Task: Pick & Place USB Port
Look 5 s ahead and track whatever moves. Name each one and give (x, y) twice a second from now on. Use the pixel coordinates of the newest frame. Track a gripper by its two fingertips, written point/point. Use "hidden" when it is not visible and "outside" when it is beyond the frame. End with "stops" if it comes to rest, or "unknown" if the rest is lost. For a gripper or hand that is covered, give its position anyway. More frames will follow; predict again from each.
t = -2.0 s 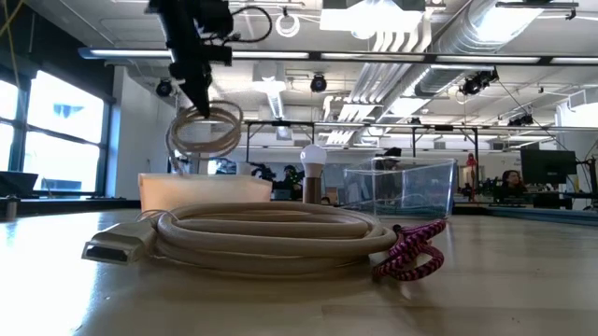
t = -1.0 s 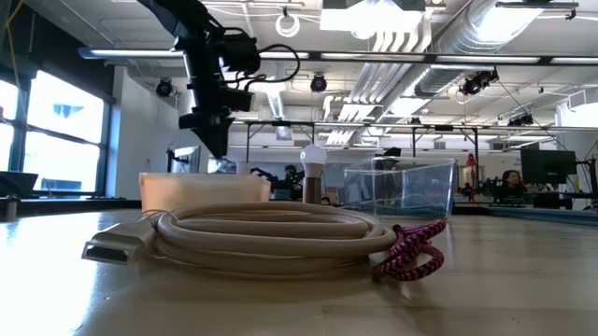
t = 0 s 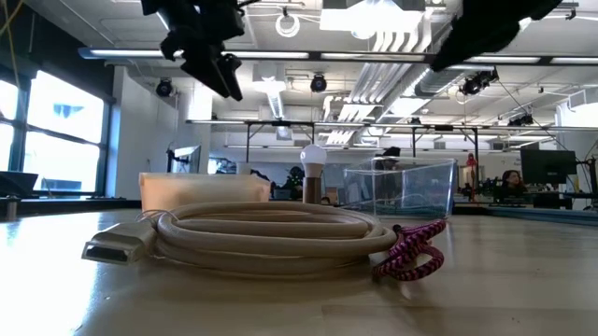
teal coiled cable: hidden hidden hidden hidden hidden hidden hidden (587, 227) (460, 113) (398, 62) (409, 128)
robot's left gripper: (239, 100)/(227, 97) (243, 92)/(227, 91) (235, 117)/(215, 118) (231, 122)/(210, 121) (231, 122)/(210, 121) (230, 122)/(209, 121) (230, 119)/(208, 116) (231, 118)/(209, 115) (231, 118)/(209, 115) (230, 119)/(207, 115) (225, 129)/(202, 126)
robot's right gripper: (443, 54)/(433, 68) (561, 41)/(564, 68) outside outside outside outside outside outside (461, 126)/(461, 126) (392, 57)/(392, 56) (412, 138)/(417, 131)

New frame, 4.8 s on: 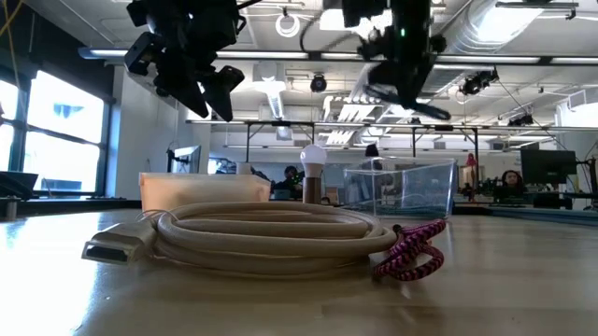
white coiled HDMI cable: (254, 239) (254, 239) (254, 239) (254, 239) (254, 239) (249, 240) (249, 240) (248, 239) (282, 176) (315, 109) (337, 43)
teal coiled cable: (407, 103) (411, 166) (413, 204) stops
pink braided cable: (409, 250) (409, 250) (409, 250) (409, 250) (409, 250) (409, 250) (409, 250) (456, 245) (459, 241) stops
robot's left gripper: (228, 119)/(206, 116) (218, 141)/(194, 140) (226, 138)/(202, 137) (225, 138)/(202, 137) (224, 134)/(201, 128) (227, 132)/(205, 126) (227, 131)/(205, 124) (239, 118)/(214, 111) (256, 87)/(227, 79) (287, 56)/(273, 50) (286, 45)/(267, 33)
robot's right gripper: (411, 107)/(413, 104) (405, 151)/(410, 141) (369, 102)/(370, 105) (332, 96)/(327, 110) (324, 168)/(320, 181) (319, 184)/(311, 202) (307, 217)/(302, 231) (287, 239)/(286, 242) (300, 226)/(300, 227) (336, 43)/(336, 42) outside

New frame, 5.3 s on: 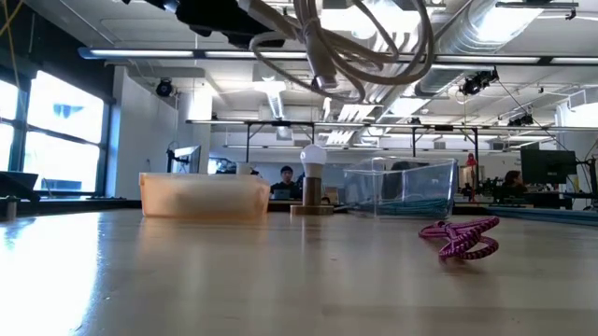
white coiled HDMI cable: (340, 39) (349, 22) (366, 4) (324, 10) (303, 13) (289, 20) (284, 22) (284, 29) (247, 96) (227, 142) (227, 163)
robot's left gripper: (281, 44)/(261, 32) outside outside outside outside outside outside outside (242, 96)/(242, 97) (225, 149)/(224, 150) (222, 153)/(219, 157)

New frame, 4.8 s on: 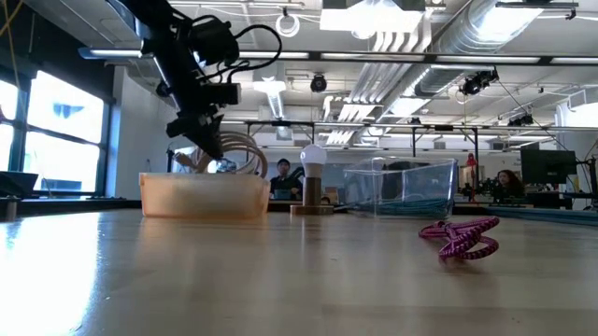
white coiled HDMI cable: (226, 161) (229, 167) (232, 173) stops
off-white coiled cable: hidden hidden hidden hidden hidden hidden hidden hidden (84, 147) (194, 66) (201, 112)
robot's left gripper: (220, 156)/(219, 158) (219, 147)/(211, 156) (195, 109)/(175, 109) (118, 75)/(68, 60) outside outside outside outside (141, 162)/(135, 162) (227, 63)/(224, 63) (235, 101)/(234, 101)

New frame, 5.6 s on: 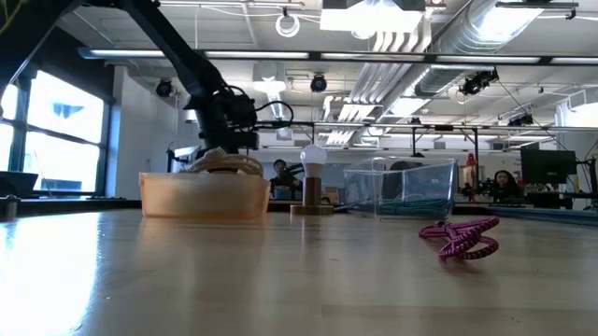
pink braided cable: (462, 238) (462, 238) (462, 238) (462, 238) (462, 238) (462, 238) (462, 238) (459, 237) (424, 221) (386, 85) (394, 56)
robot's left gripper: (232, 201)/(231, 201) (222, 150)/(220, 152) (221, 133)/(216, 138) (216, 120)/(209, 124) (220, 39)/(204, 35) outside (231, 7)/(214, 3) (235, 18)/(218, 15) (224, 51)/(204, 50) outside outside
robot's right gripper: outside (379, 3)/outside outside outside outside (485, 127)/(440, 135) (508, 209)/(454, 209) (490, 236)/(438, 235) (435, 240)/(430, 240) (374, 101)/(373, 100) (383, 52)/(383, 52)

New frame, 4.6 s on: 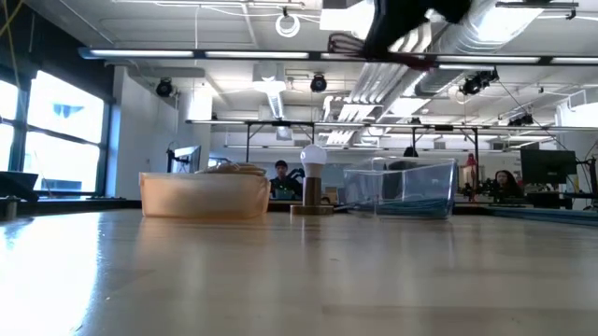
pink braided cable: (378, 52) (395, 65) (397, 136) (403, 199) stops
robot's left gripper: outside outside (181, 5)/outside outside outside outside outside outside (120, 41)/(120, 41) (125, 69)/(125, 69) (117, 59)/(117, 59)
robot's right gripper: (369, 66)/(368, 65) (380, 66)/(380, 66) (385, 139)/(386, 139) (386, 150)/(393, 146) (418, 74)/(421, 76) (495, 40)/(495, 40) (503, 32)/(503, 32) (480, 0)/(480, 0) (461, 83)/(461, 83) (476, 98)/(476, 98) (477, 100)/(477, 100)

